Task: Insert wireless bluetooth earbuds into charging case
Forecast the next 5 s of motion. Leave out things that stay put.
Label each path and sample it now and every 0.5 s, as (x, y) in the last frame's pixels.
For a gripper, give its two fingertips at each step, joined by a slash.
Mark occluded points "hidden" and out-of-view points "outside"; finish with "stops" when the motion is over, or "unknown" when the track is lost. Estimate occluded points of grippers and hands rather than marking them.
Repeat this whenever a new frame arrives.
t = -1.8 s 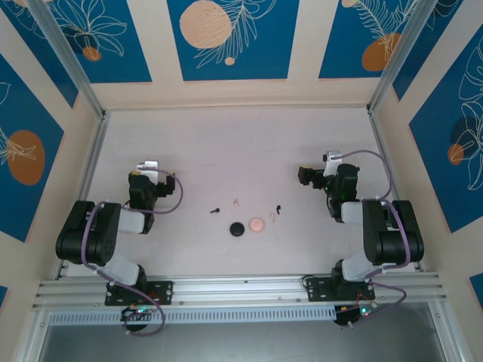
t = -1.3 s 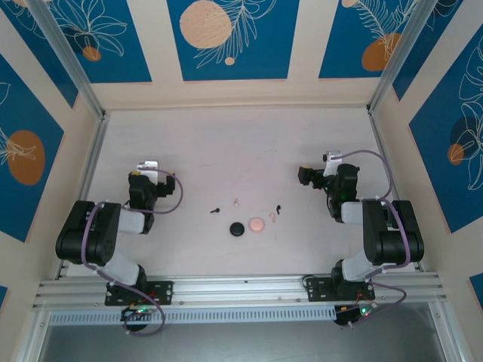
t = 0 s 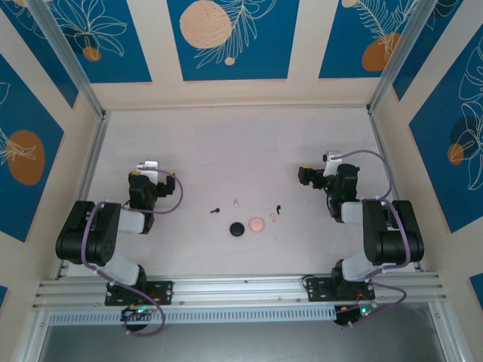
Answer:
pink round charging case: (257, 225) (257, 225) (257, 225) (257, 225) (257, 225) (257, 225) (257, 225) (255, 219) (250, 206) (245, 193) (243, 191)
robot's left gripper: (142, 171)/(168, 172) (142, 171)/(168, 172) (144, 167)/(169, 169) (166, 157)/(188, 158) (183, 197)/(201, 200) (182, 201)/(200, 203) (181, 204)/(200, 205) (183, 204)/(200, 206) (201, 200)/(214, 203) (226, 196)/(234, 205) (234, 191)/(241, 201)
robot's right gripper: (309, 165)/(333, 165) (309, 165)/(333, 165) (308, 146)/(333, 147) (273, 172)/(299, 172) (256, 212)/(275, 213) (253, 219)/(272, 220) (252, 221)/(269, 223) (254, 222)/(267, 223) (251, 206)/(263, 209) (246, 181)/(254, 187) (241, 180)/(247, 186)

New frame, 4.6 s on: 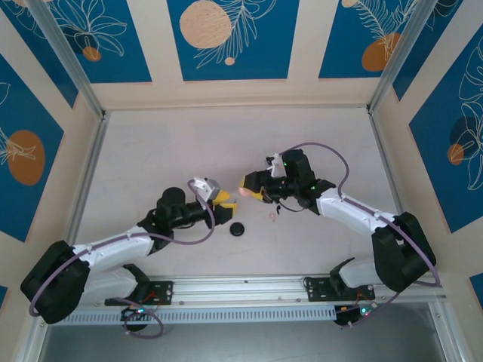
pink round charging case: (244, 190) (242, 191) (240, 192) (238, 196) (240, 213) (241, 227) (241, 227) (241, 227) (241, 227) (242, 226) (243, 223)
robot's left gripper: (230, 195)/(237, 204) (235, 190)/(242, 200) (236, 189)/(241, 195) (238, 192)/(241, 196) (241, 210)/(243, 214) (241, 227)/(241, 231) (242, 229)/(242, 233) (242, 230)/(242, 234) (241, 228)/(241, 232) (241, 227)/(241, 231) (242, 220)/(242, 233)
robot's right gripper: (244, 181)/(251, 187) (240, 180)/(246, 186) (238, 183)/(243, 189) (239, 182)/(248, 190) (260, 187)/(273, 181) (261, 216)/(263, 200) (250, 228)/(248, 215) (246, 229)/(244, 224) (248, 230)/(245, 220) (248, 230)/(245, 220) (247, 224)/(246, 219)

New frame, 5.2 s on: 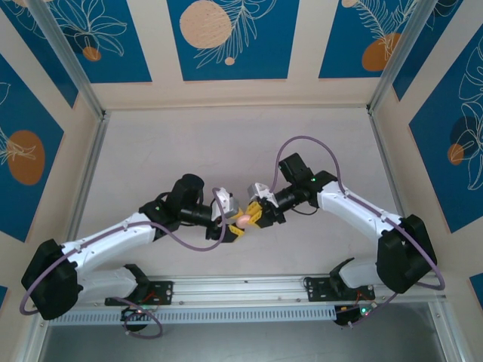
robot's left gripper: (243, 216)/(244, 231) (239, 210)/(242, 223) (235, 200)/(240, 215) (243, 206)/(245, 220) (248, 213)/(248, 224) (249, 218)/(249, 222) (247, 217)/(247, 220) (244, 217)/(244, 219) (239, 219)/(239, 221) (235, 220)/(236, 222) (235, 221)/(235, 223)
robot's right gripper: (249, 220)/(248, 215) (251, 220)/(249, 214) (255, 218)/(254, 212) (261, 215)/(261, 209) (258, 220)/(257, 214) (258, 221)/(257, 216) (257, 218)/(256, 213) (255, 219)/(255, 210) (252, 225)/(251, 214) stops

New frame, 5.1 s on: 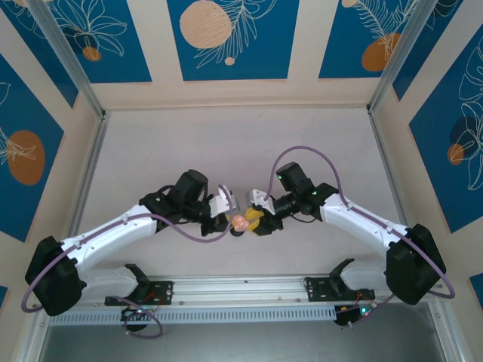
pink round charging case: (240, 223) (247, 215) (253, 208) (257, 202) (255, 204) (254, 204) (249, 204) (235, 200) (219, 195) stops
robot's left gripper: (235, 221)/(235, 223) (236, 209)/(240, 223) (242, 206)/(245, 220) (249, 206)/(250, 219) (252, 204)/(252, 216) (253, 204)/(253, 213) (250, 208)/(250, 212) (231, 204)/(233, 207) (213, 197)/(215, 200) (213, 201)/(215, 203) (214, 202)/(216, 204)
robot's right gripper: (248, 225)/(248, 215) (253, 214)/(253, 209) (263, 204)/(264, 199) (263, 203)/(263, 197) (260, 205)/(260, 199) (258, 206)/(258, 200) (258, 206)/(259, 196) (260, 202)/(265, 192) (258, 187)/(267, 186) (271, 209)/(281, 209) (273, 212)/(281, 212)

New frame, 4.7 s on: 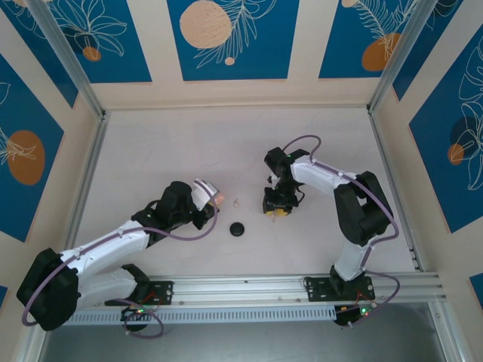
pink round charging case: (217, 198) (218, 199) (219, 199) (229, 204) (235, 207) (242, 204) (243, 201) (244, 200) stops
pink earbud: (272, 217) (273, 217) (273, 217) hidden hidden hidden hidden hidden hidden (252, 192) (253, 191)
robot's left gripper: (213, 202)/(216, 204) (215, 201)/(217, 203) (215, 202)/(217, 204) (226, 207)/(228, 209) (233, 211)/(234, 213) (240, 208)/(241, 210) (241, 206)/(243, 208) (243, 204)/(244, 206) (245, 204)/(246, 206) stops
robot's right gripper: (272, 212)/(281, 212) (272, 213)/(281, 213) (275, 214)/(279, 214) (273, 203)/(277, 203) (272, 199)/(275, 199) (264, 190)/(266, 191) (255, 192)/(258, 192) (253, 194)/(256, 194) (255, 188)/(258, 187) stops

